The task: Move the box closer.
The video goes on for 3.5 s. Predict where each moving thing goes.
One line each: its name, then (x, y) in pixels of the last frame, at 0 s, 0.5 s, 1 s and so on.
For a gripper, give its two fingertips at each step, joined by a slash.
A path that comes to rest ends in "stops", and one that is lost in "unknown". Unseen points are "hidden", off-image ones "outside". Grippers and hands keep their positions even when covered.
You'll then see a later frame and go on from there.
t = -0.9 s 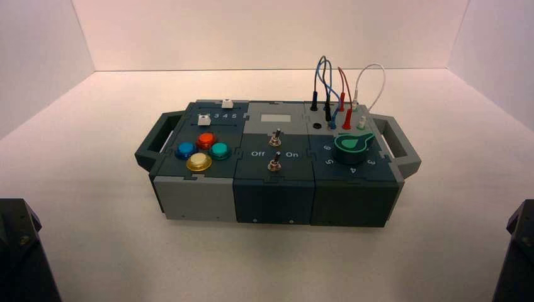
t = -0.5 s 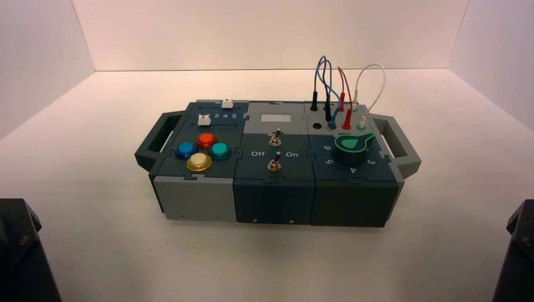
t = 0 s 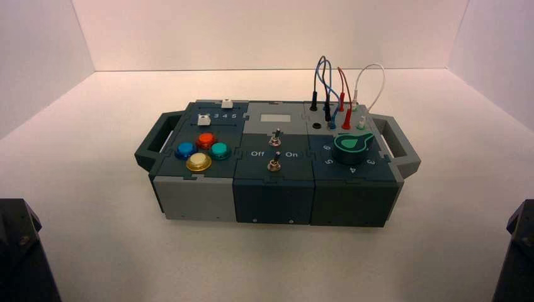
control box with buttons and wires: (276, 161) (276, 161) (276, 161) (276, 161) (278, 175) (280, 189) (281, 201) (281, 205)
robot's left gripper: outside (180, 9)/(180, 9) (219, 70)/(219, 70) (226, 95)/(226, 95) (226, 109)/(226, 109) (226, 120)/(226, 120) (222, 129)/(222, 129) (217, 96)/(217, 96)
robot's right gripper: outside outside (330, 73)/(330, 73) (319, 102)/(319, 102) (322, 109)/(322, 109) (329, 123)/(329, 123) (332, 131)/(332, 131) (324, 88)/(324, 88)

